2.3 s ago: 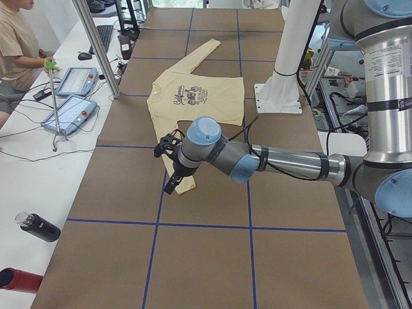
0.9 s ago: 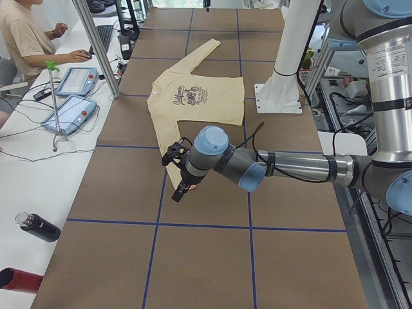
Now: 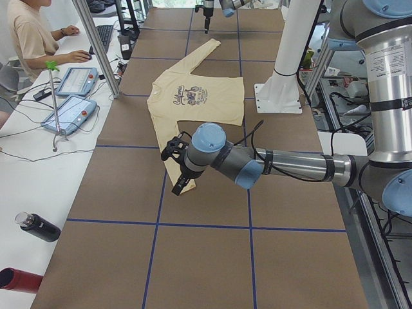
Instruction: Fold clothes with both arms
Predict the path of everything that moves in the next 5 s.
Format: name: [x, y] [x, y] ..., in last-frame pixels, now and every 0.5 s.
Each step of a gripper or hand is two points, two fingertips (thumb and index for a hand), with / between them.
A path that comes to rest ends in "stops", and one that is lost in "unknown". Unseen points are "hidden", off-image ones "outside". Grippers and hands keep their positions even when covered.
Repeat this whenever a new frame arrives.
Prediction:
robot's right gripper: [207, 35]/[208, 31] [209, 39]/[211, 36] [212, 38]/[214, 35] [212, 40]/[214, 37] [212, 41]/[214, 38] [213, 40]/[214, 40] [211, 38]/[211, 38] [199, 34]/[199, 34] [181, 39]/[181, 39] [174, 68]/[174, 68] [170, 94]/[170, 94]

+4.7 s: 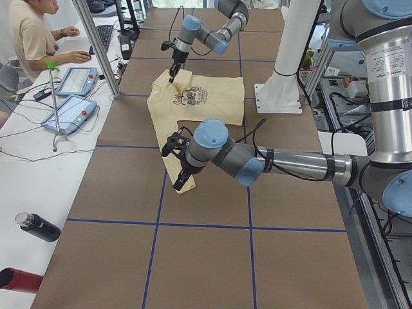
hand on the right: [86, 53]/[92, 56] [86, 53]/[92, 56] [86, 53]/[92, 56] [86, 53]/[92, 55] [85, 49]/[91, 49] [84, 48]/[90, 47] [83, 52]/[89, 52] [82, 55]/[88, 57] [82, 57]/[88, 60] [83, 58]/[88, 61] [84, 53]/[90, 54]
robot's left gripper: [177, 186]/[189, 168] [177, 186]/[189, 168] [178, 187]/[190, 168] [178, 187]/[190, 168] [178, 187]/[190, 168] [180, 188]/[189, 169] [176, 188]/[183, 170] [173, 192]/[181, 175] [174, 197]/[181, 183] [176, 196]/[180, 188] [176, 194]/[179, 187]
robot's right gripper: [171, 82]/[171, 82] [171, 98]/[171, 98] [171, 104]/[171, 104] [166, 105]/[167, 105] [163, 105]/[167, 102] [163, 100]/[170, 97] [172, 92]/[178, 90] [177, 85]/[183, 83] [179, 84]/[184, 82] stops

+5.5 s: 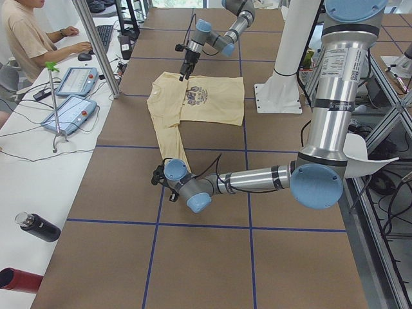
pale yellow long-sleeved shirt: [191, 106] [191, 105] [191, 104] [192, 102] [193, 99] stops
hand on the right: [86, 48]/[91, 46] [86, 50]/[92, 50] [86, 52]/[92, 55] stops
robot's left gripper: [178, 195]/[180, 188] [180, 192]/[180, 191] [176, 163]/[176, 163] [176, 111]/[176, 111] [179, 75]/[179, 75] [171, 55]/[171, 55] [169, 60]/[169, 60] [175, 57]/[175, 56] [175, 57]/[172, 52] [183, 64]/[179, 55] [191, 83]/[191, 73]
robot's right gripper: [181, 82]/[186, 80] [182, 80]/[188, 78] [188, 68]/[192, 66] [190, 56]/[192, 53] [193, 46]/[194, 42] [195, 44]/[196, 39] [197, 43]/[198, 38] [200, 43]/[200, 39] [200, 43]/[201, 39] [201, 46]/[204, 44] [213, 57]/[219, 55]

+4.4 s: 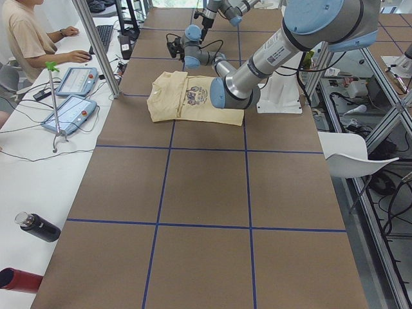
robot's left gripper: [181, 61]/[177, 52] [191, 79]/[190, 70] [192, 99]/[194, 90] [192, 105]/[195, 95] stops
robot's right gripper: [200, 45]/[203, 42] [210, 54]/[216, 53] [229, 69]/[236, 67] [239, 76]/[246, 74] [240, 78]/[247, 76] [238, 78]/[245, 76] [238, 79]/[244, 77] [238, 79]/[244, 77] [239, 79]/[243, 78] [241, 78]/[241, 78] [241, 73]/[241, 73]

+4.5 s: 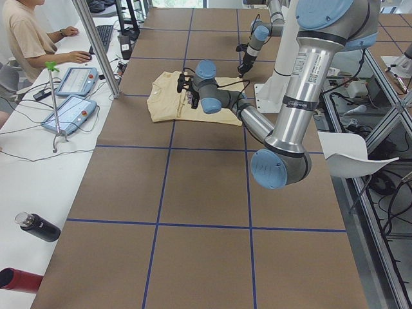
pale yellow long-sleeved shirt: [195, 98] [196, 98] [196, 97] [196, 96] [196, 96] [196, 96] [196, 96] [196, 96] [197, 96] [201, 95] [204, 94]
robot's left gripper: [193, 107]/[195, 96] [195, 106]/[195, 95] [215, 109]/[213, 99] [236, 116]/[233, 107] [242, 119]/[240, 112] [243, 121]/[240, 114] [242, 121]/[240, 115] [242, 119]/[242, 118] [243, 117]/[243, 117] [248, 111]/[248, 111] [254, 106]/[254, 105]
robot's right gripper: [241, 78]/[241, 78] [241, 73]/[241, 73] [242, 71]/[243, 71] [243, 71]/[243, 71] [243, 71]/[243, 71] [243, 71]/[243, 71] [243, 71]/[243, 71] [243, 71]/[243, 71] [243, 71]/[243, 71] [245, 70]/[245, 70] [250, 66]/[250, 66]

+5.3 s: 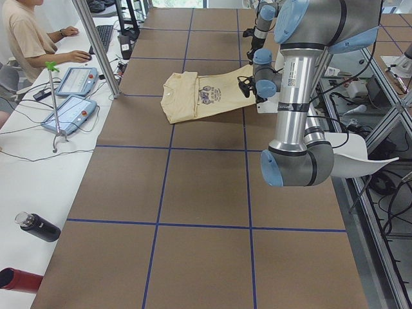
pale yellow long-sleeved shirt: [206, 94] [201, 95] [196, 96] [193, 96] [190, 97] [187, 97] stops
hand on the left: [74, 33]/[79, 32] [74, 33]/[79, 32] [74, 33]/[79, 32] [74, 33]/[78, 32] [73, 33]/[78, 31] [71, 35]/[75, 33] [60, 48]/[64, 48] [54, 55]/[59, 55] outside outside outside
hand on the right: [86, 53]/[92, 56] [85, 53]/[92, 56] [85, 53]/[91, 55] [83, 52]/[88, 52] [80, 51]/[86, 49] [78, 50]/[83, 46] [76, 49]/[81, 45] [76, 49]/[80, 45] [76, 49]/[81, 46] [77, 50]/[81, 46] [58, 41]/[59, 37]
robot's left gripper: [257, 103]/[257, 103] [246, 97]/[246, 97] [217, 99]/[217, 98] [198, 100]/[198, 100] [184, 111]/[184, 111] [170, 113]/[170, 113] [165, 112]/[164, 112] [163, 115]/[163, 115] [163, 117]/[162, 113] [163, 112]/[161, 99] [169, 103]/[167, 87]
robot's right gripper: [251, 65]/[251, 65] [240, 64]/[240, 64] [215, 63]/[216, 63] [195, 59]/[195, 59] [181, 65]/[182, 65] [176, 71]/[176, 71] [173, 70]/[174, 70] [173, 71]/[173, 71] [167, 72]/[176, 70] [172, 61]/[182, 59] [191, 61]/[201, 59]

